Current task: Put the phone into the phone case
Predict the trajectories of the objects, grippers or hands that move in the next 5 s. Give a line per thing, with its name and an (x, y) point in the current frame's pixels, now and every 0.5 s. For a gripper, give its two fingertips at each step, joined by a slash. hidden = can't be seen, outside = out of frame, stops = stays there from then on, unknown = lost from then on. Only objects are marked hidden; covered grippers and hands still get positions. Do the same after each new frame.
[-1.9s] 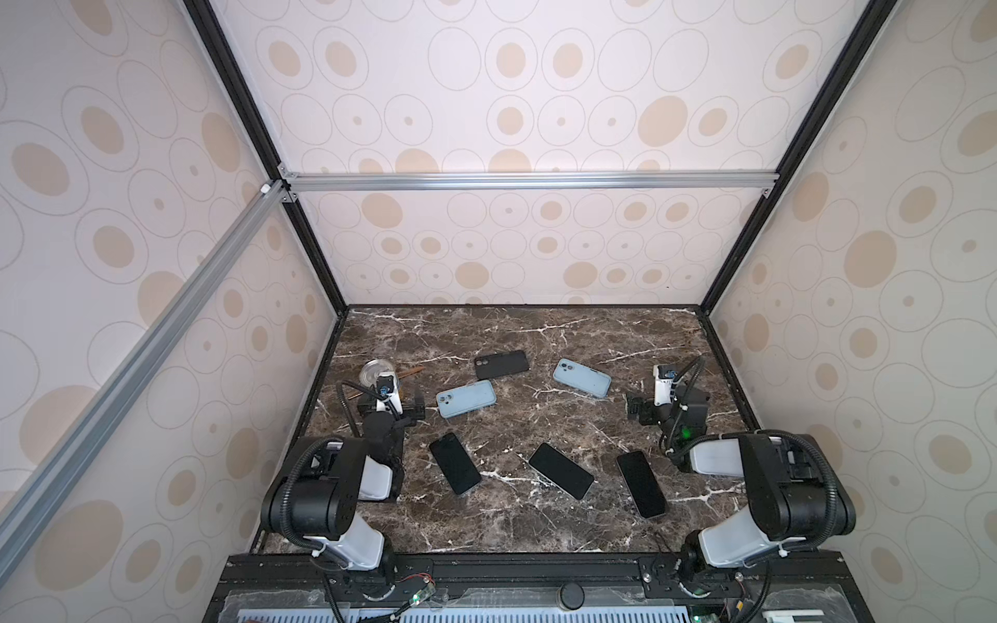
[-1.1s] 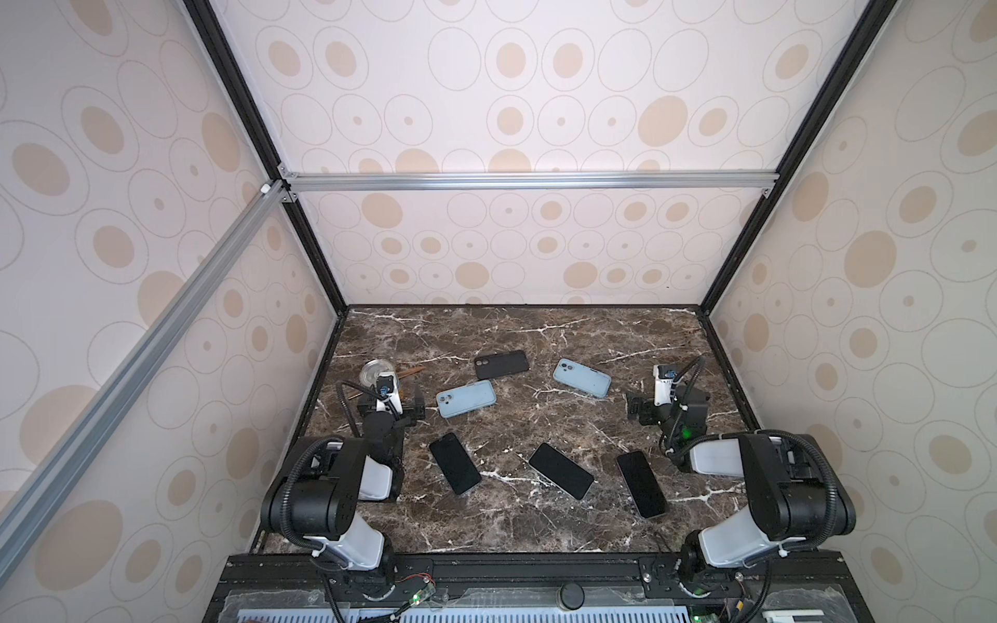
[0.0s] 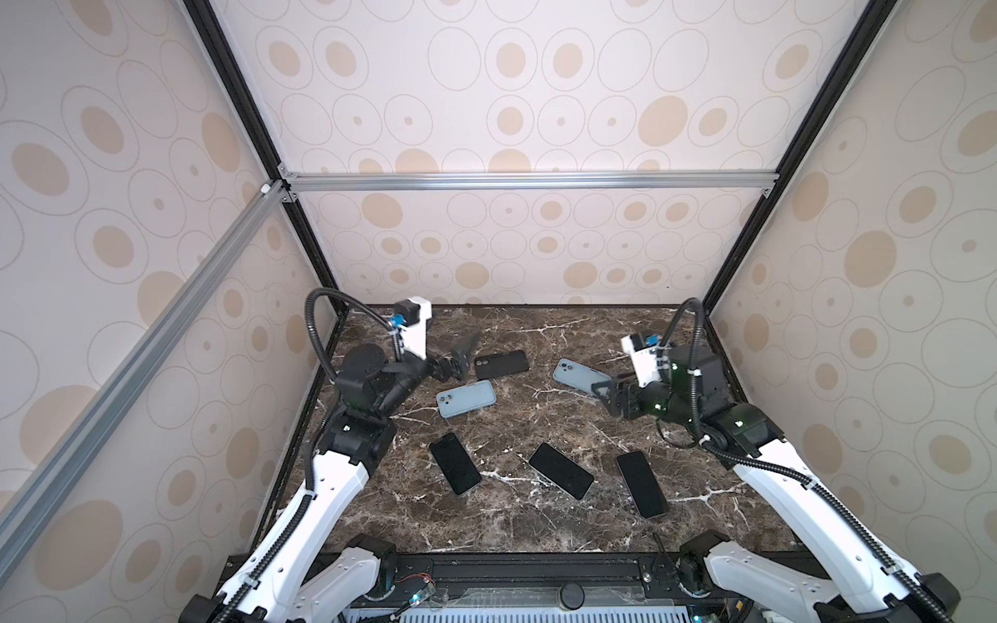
black smartphone with silver edge: (561, 470) (561, 470) (561, 470) (561, 470) (561, 472) (555, 473) (552, 473) (553, 473) (555, 452) (544, 419) (533, 412)
robot's left gripper: (438, 312)/(477, 331) (468, 397)/(492, 444) (435, 377)/(471, 407) (440, 379)/(475, 410) (444, 381)/(478, 412) (443, 380)/(477, 411) (442, 380)/(476, 411) (440, 379)/(476, 409) (448, 363)/(483, 388) (490, 374)/(514, 392) (509, 390)/(520, 400)
robot's right gripper: (594, 386)/(617, 378) (555, 499)/(567, 462) (545, 485)/(563, 451) (557, 479)/(583, 457) (558, 486)/(580, 468) (547, 487)/(567, 469) (544, 488)/(570, 465) (548, 485)/(568, 467) (553, 466)/(573, 447) (542, 432)/(562, 411) (525, 427)/(542, 403)

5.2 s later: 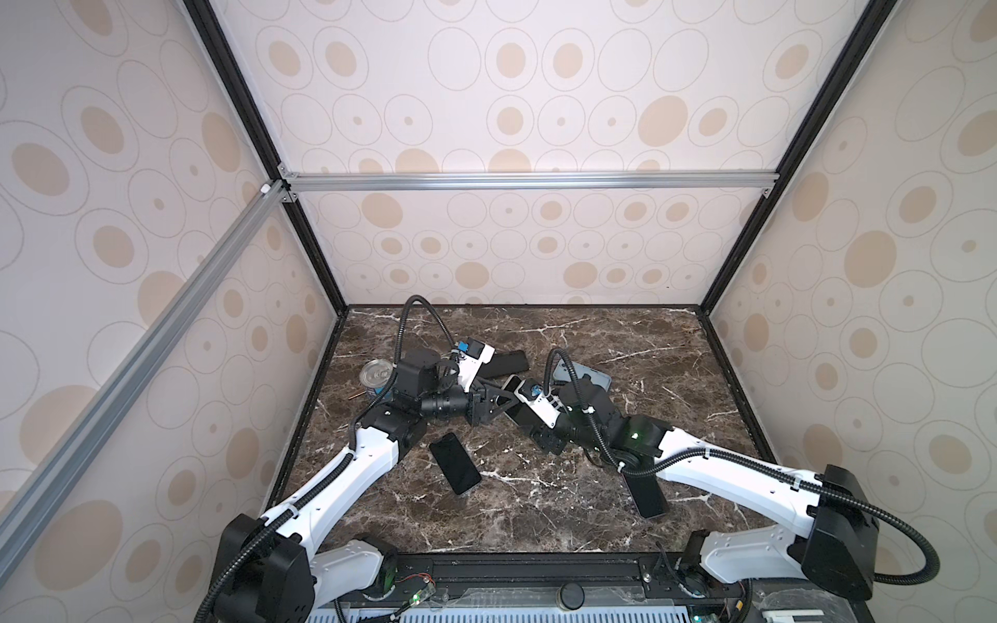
black smartphone with silver edge: (528, 410) (527, 405) (518, 366) (514, 334) (510, 334) (505, 345) (499, 346) (500, 330) (508, 309) (526, 307) (546, 328)
robot's left gripper: (513, 392)/(518, 398) (510, 388)/(511, 389) (494, 356)/(495, 357) (480, 320)/(480, 322) (469, 329)/(469, 332) (467, 347)/(467, 350) (461, 347)/(461, 350) (445, 313)/(453, 324) (413, 302)/(439, 314) (416, 310)/(437, 309) (476, 376)/(487, 376)
robot's right gripper: (520, 426)/(537, 401) (520, 420)/(539, 394) (520, 381)/(555, 350) (557, 347)/(567, 320) (558, 355)/(563, 325) (539, 356)/(542, 334) (518, 351)/(517, 349) (520, 335)/(521, 333) (518, 315)/(519, 313) (537, 304)/(539, 303) (554, 326)/(556, 325)

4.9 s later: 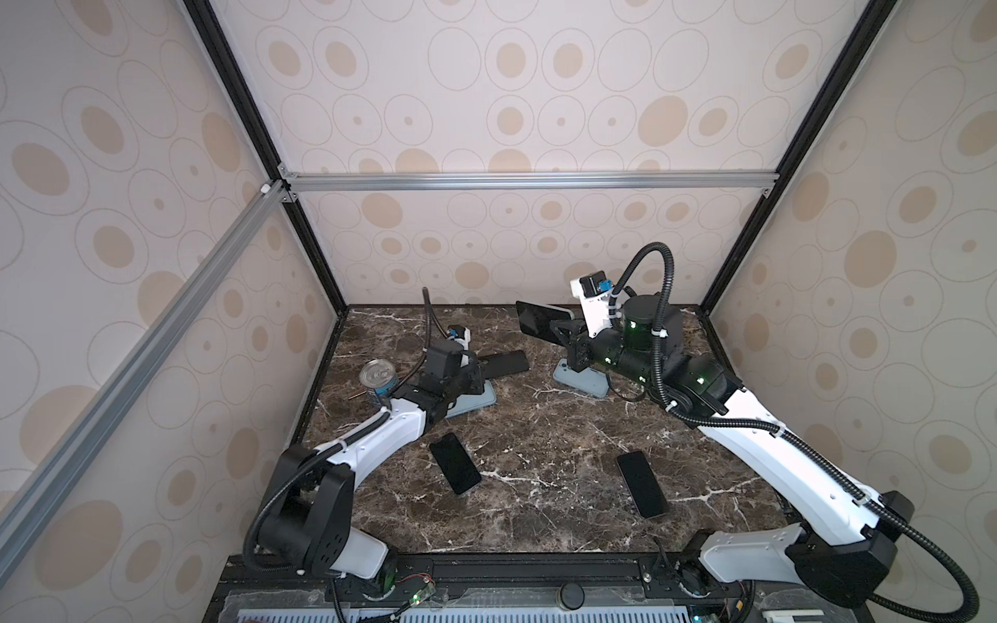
black smartphone with silver edge: (545, 324) (547, 344) (536, 349) (535, 338) (534, 326) (538, 325) (542, 329) (545, 334) (544, 344) (524, 383) (511, 413)
light blue phone case: (466, 399) (466, 399) (467, 400) (467, 401) (467, 402) (467, 402) (474, 403) (491, 415) (500, 420) stops
robot's left gripper: (472, 364)/(483, 364) (481, 401)/(493, 401) (489, 388)/(501, 389) (493, 380)/(505, 381) (492, 374)/(505, 375) (488, 391)/(501, 392) (498, 401)/(510, 402) (518, 422)/(530, 424) (501, 377)/(514, 378) (464, 380)/(478, 377) (462, 386)/(476, 382)
robot's right gripper: (552, 323)/(554, 322) (554, 344)/(556, 343) (545, 348)/(547, 347) (541, 324)/(543, 324) (542, 322)/(543, 321) (545, 322)/(546, 321) (550, 328)/(552, 327) (553, 334)/(554, 333) (557, 340)/(558, 340) (518, 385)/(519, 385) (512, 411)/(513, 412)

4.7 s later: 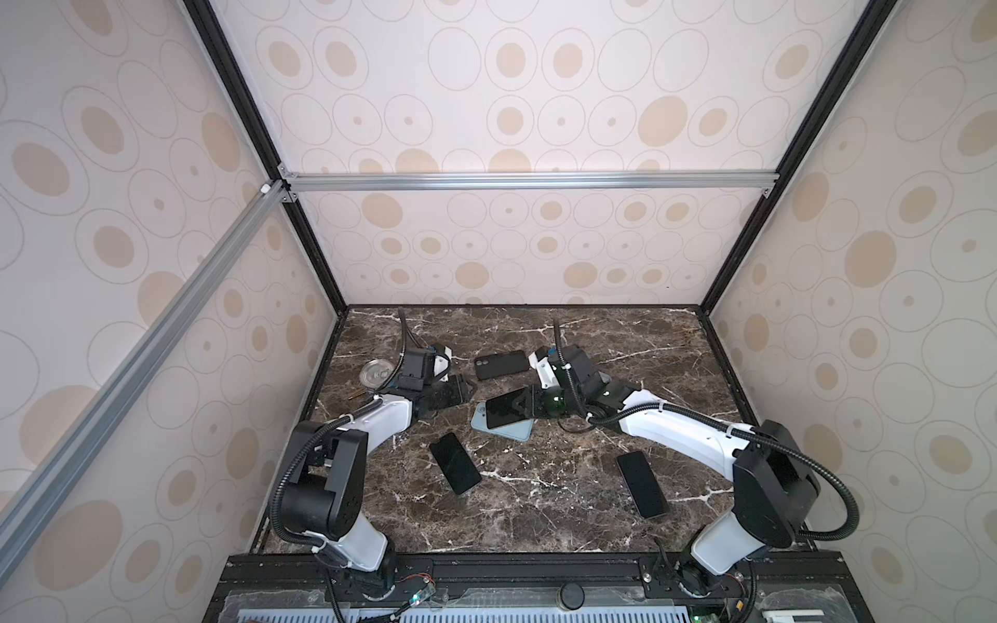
light blue phone case: (502, 421) (502, 421) (502, 421) (502, 421) (502, 422) (509, 423) (518, 426) stops
robot's left gripper: (462, 389)/(475, 385) (461, 386)/(475, 382) (460, 390)/(474, 386) (465, 393)/(477, 389) (473, 408)/(484, 403) (477, 412)/(488, 407) (488, 426)/(500, 422) stops
robot's right gripper: (514, 404)/(515, 404) (512, 415)/(513, 416) (523, 417)/(524, 417) (518, 418)/(519, 418) (518, 411)/(520, 412) (529, 409)/(530, 410) (532, 411)/(533, 411) (535, 415)/(536, 415) (533, 417)/(534, 418) stops

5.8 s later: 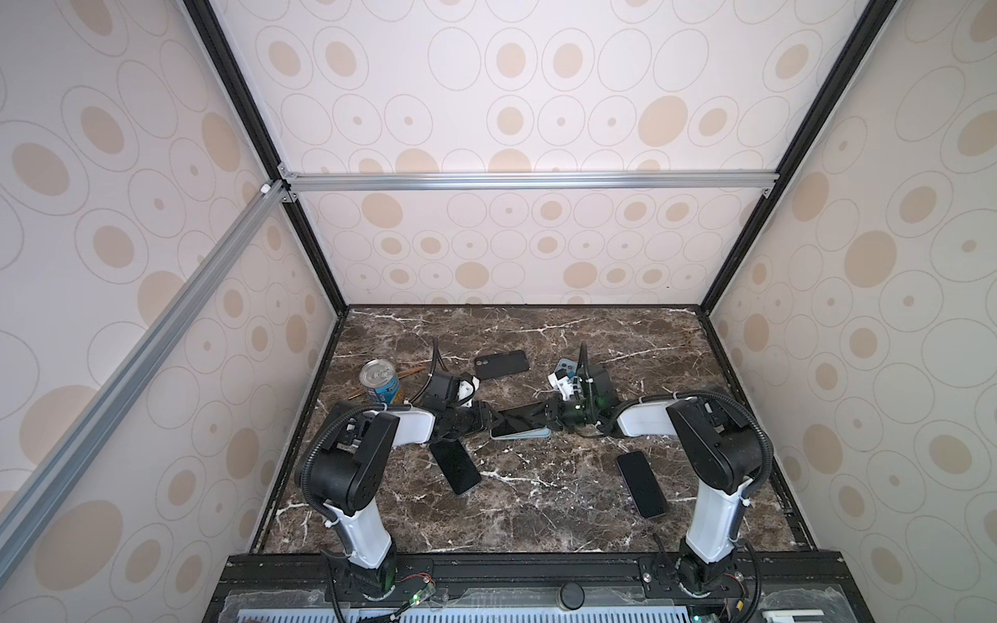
robot's right gripper: (529, 419)/(530, 420) (533, 421)/(539, 423) (543, 426)/(554, 430) (548, 423)/(560, 426) (554, 429)/(562, 430) (553, 434)/(558, 435) stops

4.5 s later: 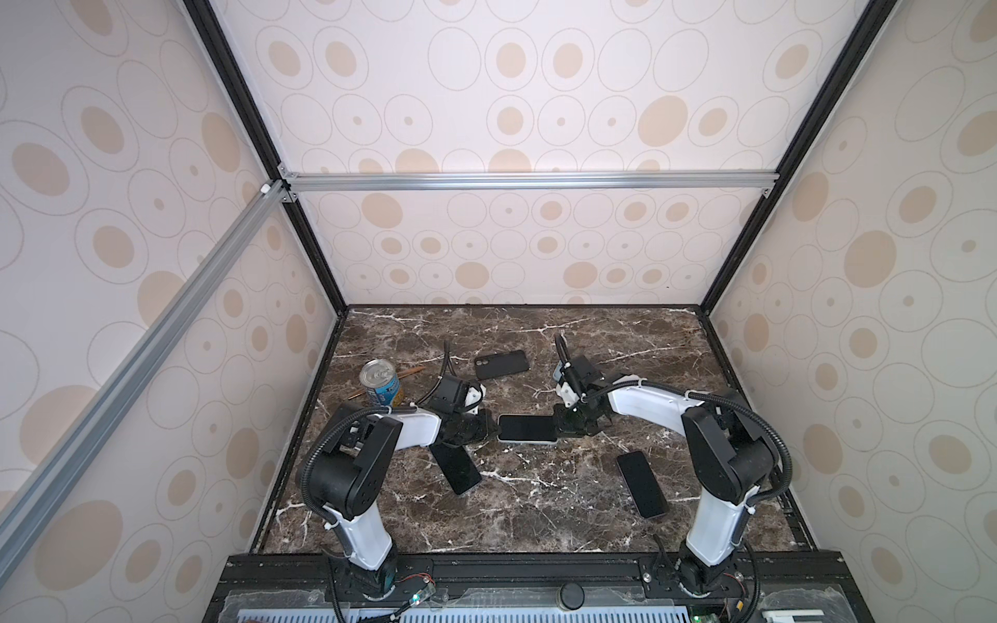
robot's left gripper: (500, 430)/(502, 430) (500, 430)/(502, 430) (496, 416)/(501, 415) (499, 405)/(507, 403) (500, 418)/(507, 416) (502, 417)/(506, 416) (502, 417)/(505, 416) (501, 416)/(505, 416) (492, 385)/(497, 384) (450, 356)/(466, 359) (432, 389)/(456, 399)
robot's right gripper: (556, 440)/(558, 440) (556, 441)/(558, 441) (551, 441)/(561, 439) (551, 411)/(558, 411) (554, 428)/(560, 428) (555, 428)/(559, 428) (556, 433)/(560, 433) (554, 430)/(558, 429) (547, 420)/(553, 417) (533, 354)/(543, 348) (522, 377)/(540, 360)

